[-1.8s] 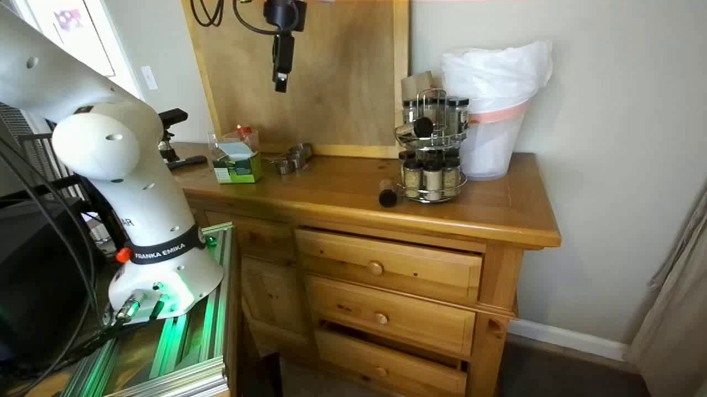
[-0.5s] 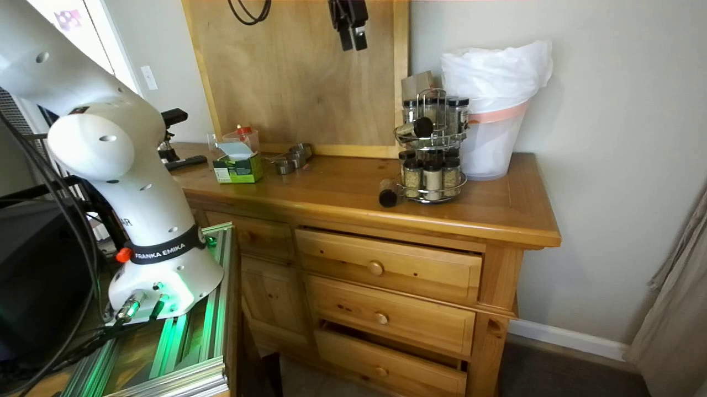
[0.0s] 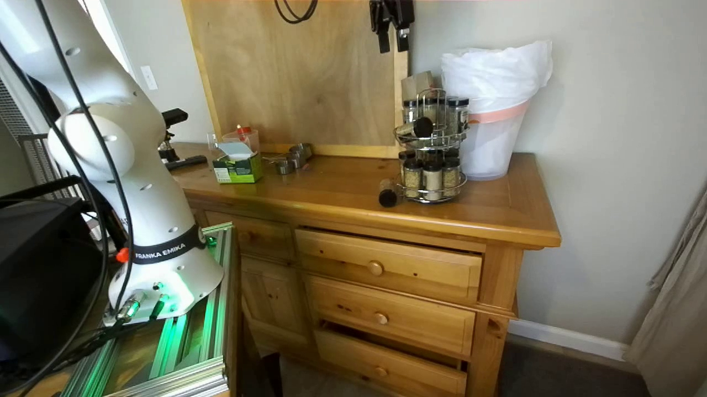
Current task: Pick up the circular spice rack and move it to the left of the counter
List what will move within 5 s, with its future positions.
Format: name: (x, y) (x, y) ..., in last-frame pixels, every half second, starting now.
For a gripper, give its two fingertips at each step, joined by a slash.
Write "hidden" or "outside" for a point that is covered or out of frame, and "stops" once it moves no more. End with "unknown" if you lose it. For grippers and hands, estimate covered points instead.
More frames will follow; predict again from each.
gripper: (403, 50)/(387, 52) (410, 67)/(391, 68) (431, 99)/(411, 96) (443, 97)/(425, 95) (430, 101)/(417, 99) (422, 103)/(416, 102) (426, 101)/(417, 99) (437, 95)/(421, 91) (435, 104)/(424, 101) (432, 107)/(431, 107) (429, 109)/(429, 108)

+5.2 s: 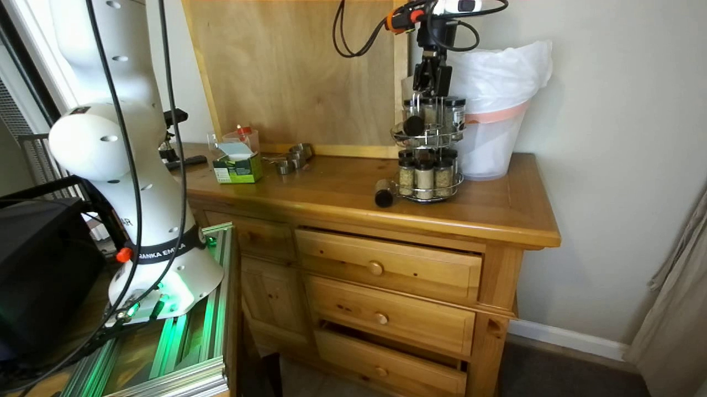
circular metal spice rack: (429, 147) (418, 142) (410, 139) (410, 135) (403, 120) (375, 105) (347, 106) (336, 113) (337, 125) (336, 132) (337, 135)
spice jar with black lid: (383, 193) (367, 194) stops
gripper: (427, 108)/(427, 108) (416, 104)/(416, 104) (408, 101)/(408, 101) (407, 98)/(407, 98) (401, 83)/(401, 83) (371, 67)/(371, 67) (340, 70)/(340, 70) (333, 80)/(333, 80) (334, 94)/(334, 94) (333, 102)/(333, 102) (339, 81)/(327, 80)

